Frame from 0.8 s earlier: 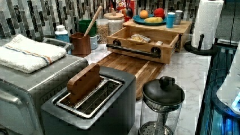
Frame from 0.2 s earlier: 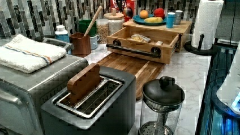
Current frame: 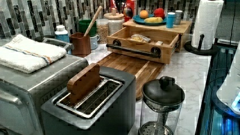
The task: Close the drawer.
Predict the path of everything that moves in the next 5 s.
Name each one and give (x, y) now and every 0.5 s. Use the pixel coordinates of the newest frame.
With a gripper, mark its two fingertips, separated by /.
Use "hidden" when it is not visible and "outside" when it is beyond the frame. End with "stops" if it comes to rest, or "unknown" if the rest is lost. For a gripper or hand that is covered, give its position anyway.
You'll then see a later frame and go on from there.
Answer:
wooden drawer with black handle: (143, 44) (143, 44) (143, 44) (143, 44) (143, 44) (143, 44) (144, 44) (146, 42) (150, 39) (153, 37) (155, 35)
black robot gripper: (119, 12)/(121, 12) (117, 23)/(131, 21) (118, 34)/(134, 29) (118, 43)/(125, 40) (119, 52)/(122, 51) (126, 62)/(127, 61) (130, 61)/(131, 60) (133, 56)/(135, 55) (137, 51)/(139, 50) (141, 46)/(142, 45) (143, 44)/(144, 43)

